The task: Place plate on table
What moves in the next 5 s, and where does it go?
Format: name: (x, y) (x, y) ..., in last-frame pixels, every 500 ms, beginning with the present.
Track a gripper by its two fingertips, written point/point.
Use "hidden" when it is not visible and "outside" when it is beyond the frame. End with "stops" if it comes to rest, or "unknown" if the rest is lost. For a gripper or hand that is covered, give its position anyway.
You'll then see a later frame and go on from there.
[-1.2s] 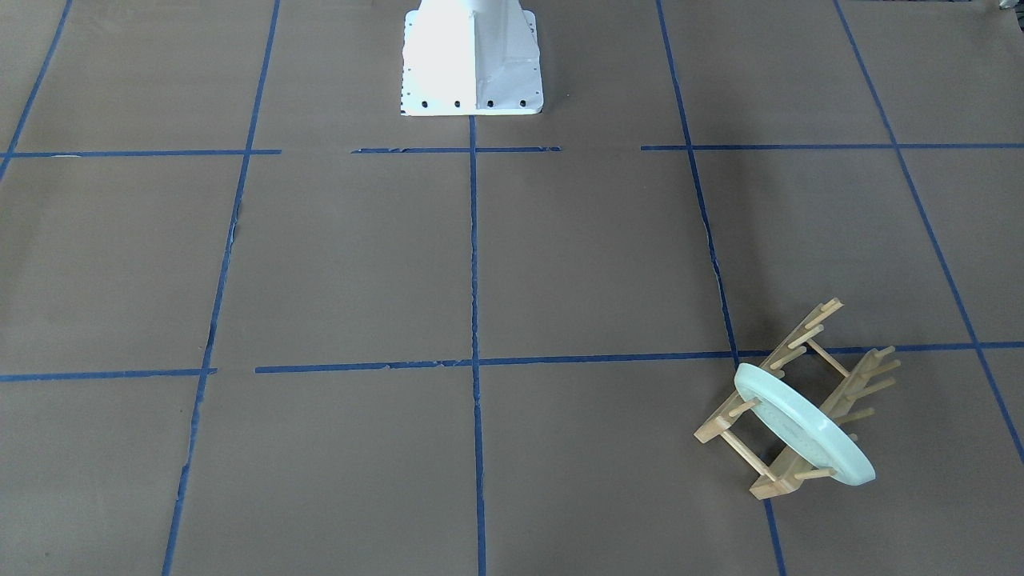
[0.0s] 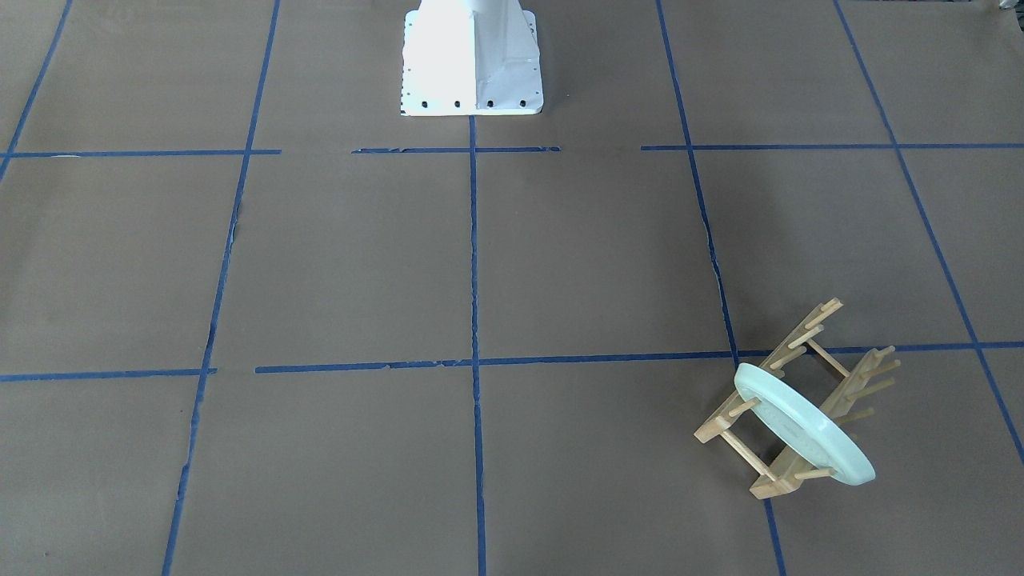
light teal plate: (805, 424) (805, 424) (805, 424) (805, 424) (805, 424) (805, 421) (775, 400) (740, 377) (688, 338) (613, 281) (598, 248)
robot's left gripper: outside outside (994, 338)/(966, 338) (904, 390)/(909, 413) (836, 412)/(845, 440) (824, 433)/(825, 441) (873, 438)/(873, 439) (854, 408)/(855, 409) (650, 356)/(649, 357) (553, 297)/(552, 298) (555, 263)/(554, 264)

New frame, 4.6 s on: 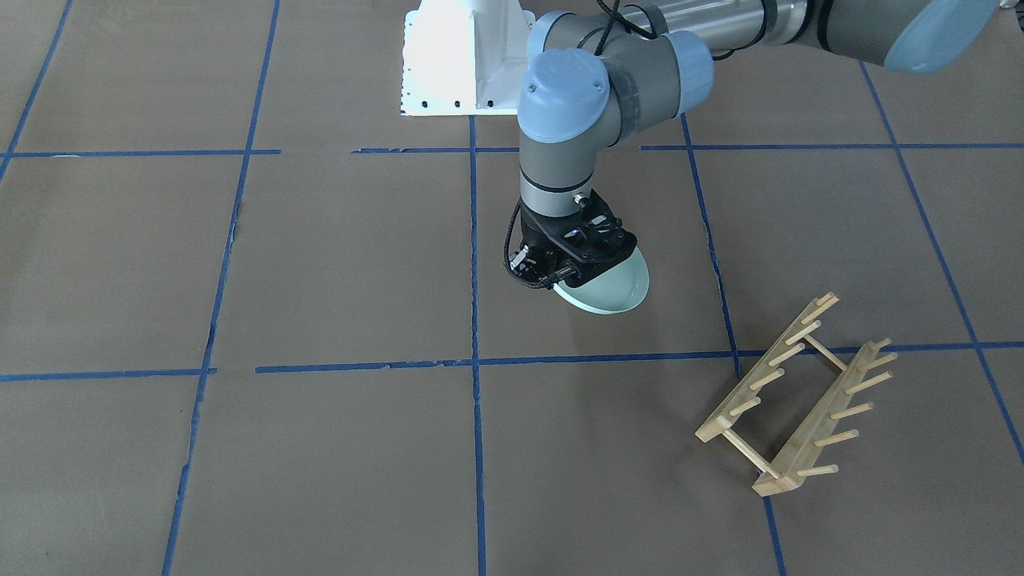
light teal plate: (598, 270) (598, 242) stops
robot's left gripper: (551, 286)/(549, 287) (555, 261)/(554, 262) (573, 249)/(549, 259) (694, 262)/(627, 269) outside/(939, 280) outside outside outside outside stops

